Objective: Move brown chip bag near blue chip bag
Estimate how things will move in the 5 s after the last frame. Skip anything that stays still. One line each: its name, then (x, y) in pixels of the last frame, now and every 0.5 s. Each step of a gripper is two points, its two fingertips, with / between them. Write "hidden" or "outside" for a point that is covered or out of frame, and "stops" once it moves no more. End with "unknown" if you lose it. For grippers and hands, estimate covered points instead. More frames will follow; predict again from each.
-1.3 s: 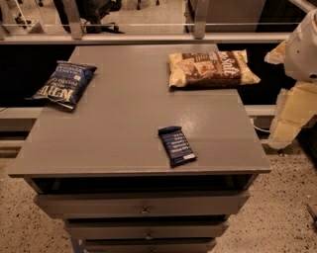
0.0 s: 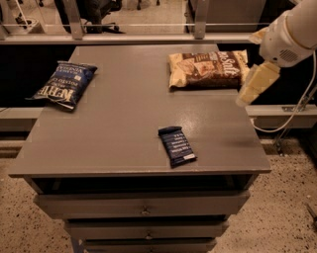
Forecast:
brown chip bag: (211, 70) (211, 70) (211, 70) (211, 70) (211, 70) (211, 70) (213, 66) (211, 59) (201, 53) (176, 51) (152, 54)
robot gripper: (240, 104)/(250, 39) (223, 94)/(235, 37) (206, 84)/(221, 34) (200, 87)/(215, 42) (197, 87)/(210, 52) (198, 78)/(205, 59) (202, 68)/(206, 57) (203, 54)/(207, 43) (195, 47)/(199, 37) (169, 46)/(173, 35) (144, 50)/(147, 41)

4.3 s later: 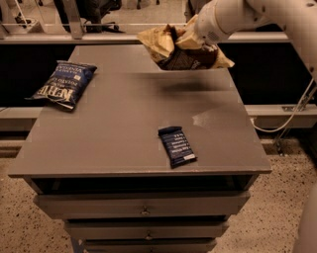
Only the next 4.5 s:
brown chip bag: (184, 49) (160, 53) (139, 56) (130, 60) (123, 62) (119, 63) (116, 66) (114, 67) stops
robot gripper: (178, 44)/(182, 34) (152, 49)/(156, 39) (131, 52)/(134, 43) (120, 58)/(124, 49) (114, 66)/(117, 55) (111, 73)/(113, 61) (107, 72)/(110, 60) (102, 72)/(107, 53) (103, 81)/(114, 36) (115, 82)/(133, 18)

